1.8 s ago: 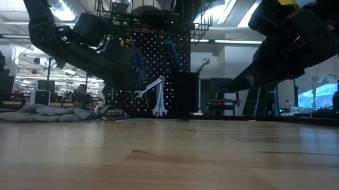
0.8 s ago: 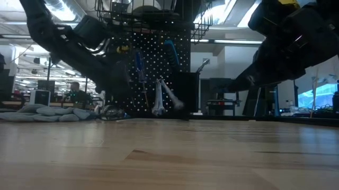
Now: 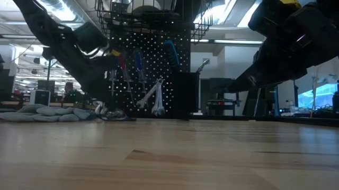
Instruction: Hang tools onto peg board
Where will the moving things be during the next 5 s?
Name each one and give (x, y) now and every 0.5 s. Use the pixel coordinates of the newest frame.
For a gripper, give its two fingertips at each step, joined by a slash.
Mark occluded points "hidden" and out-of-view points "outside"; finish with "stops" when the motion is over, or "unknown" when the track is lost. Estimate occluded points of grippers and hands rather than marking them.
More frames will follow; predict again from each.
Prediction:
silver wrench: (150, 93) (152, 95) (159, 96) (162, 97) (157, 97) (155, 96) (157, 97) (158, 97) (161, 97) (160, 97) (157, 97)
clear safety goggles: (112, 113) (110, 114) (111, 74) (114, 32) (118, 3) hidden hidden hidden hidden hidden hidden
grey work glove: (55, 111) (54, 111) (43, 111) (36, 110) stops
left gripper: (108, 110)/(117, 107) (99, 113)/(106, 111) (97, 85)/(104, 83) (97, 47)/(105, 45) (101, 17)/(108, 15) outside outside outside outside outside outside
right gripper: (220, 87)/(222, 91) (222, 88)/(225, 91) (213, 63)/(215, 66) (207, 47)/(209, 51) outside outside outside outside outside outside outside

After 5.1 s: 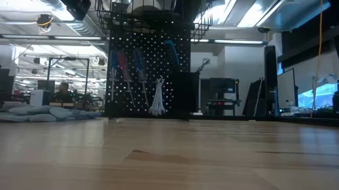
left gripper: outside outside outside (77, 57)/(81, 45) (72, 53)/(83, 37) (68, 50)/(85, 30) (64, 53)/(84, 29) (61, 62)/(80, 38) stops
right gripper: outside outside outside outside outside outside (267, 41)/(285, 62) (274, 43)/(287, 71) stops

